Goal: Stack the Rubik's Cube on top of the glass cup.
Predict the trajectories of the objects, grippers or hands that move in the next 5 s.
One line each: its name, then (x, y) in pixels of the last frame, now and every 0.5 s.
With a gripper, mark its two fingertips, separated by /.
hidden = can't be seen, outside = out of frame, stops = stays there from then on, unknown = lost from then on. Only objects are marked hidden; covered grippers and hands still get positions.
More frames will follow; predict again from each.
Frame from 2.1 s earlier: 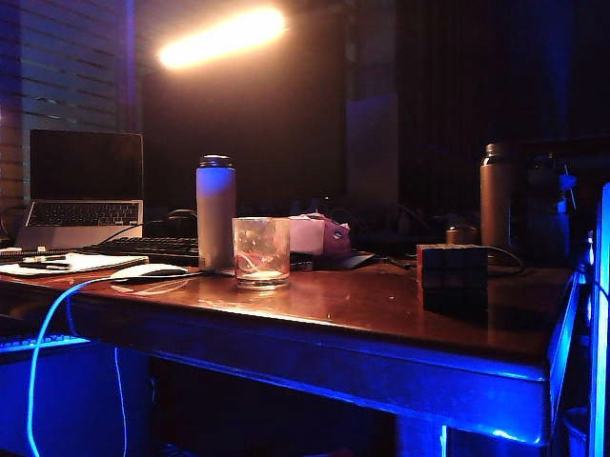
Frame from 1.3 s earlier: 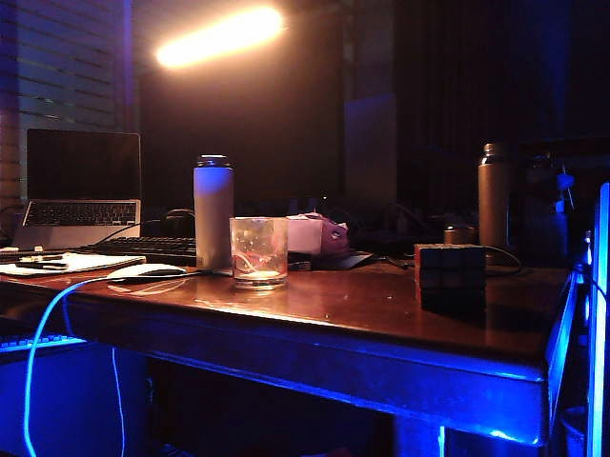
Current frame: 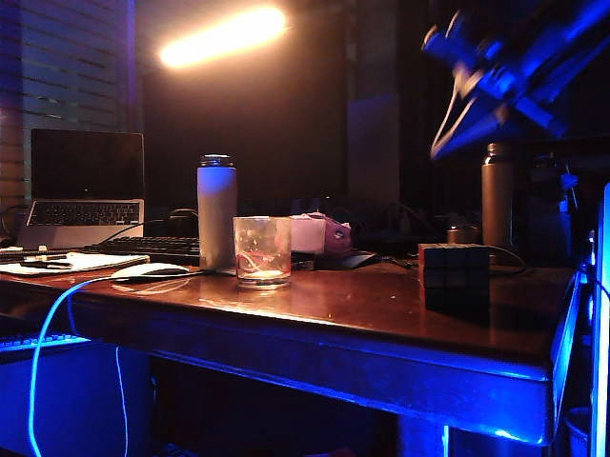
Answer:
Rubik's Cube: (453, 277) (452, 277) (450, 277) (446, 277) (412, 273) (383, 269) (377, 269) (376, 269) (379, 263) (361, 206) (326, 184)
robot's right gripper: (442, 148)/(445, 150) (406, 206)/(477, 232) (397, 260)/(471, 281) (401, 286)/(479, 301) (392, 285)/(451, 302) (346, 147)/(391, 164) (338, 223)/(399, 240) (341, 271)/(405, 285) (353, 271)/(397, 279) (338, 225)/(379, 236) (312, 133)/(347, 148)

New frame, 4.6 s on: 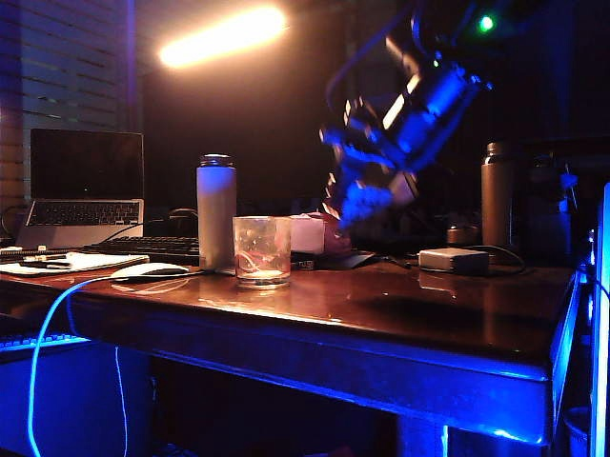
Rubik's Cube: (358, 196) (319, 181) (285, 173) (272, 190) (269, 198) (267, 201) stops
robot's right gripper: (334, 212)/(373, 224) (306, 127)/(340, 143) (262, 169)/(295, 185) (252, 187)/(284, 201) (250, 197)/(281, 210) (242, 187)/(285, 205) (243, 170)/(285, 188) (286, 122)/(290, 124) outside outside outside

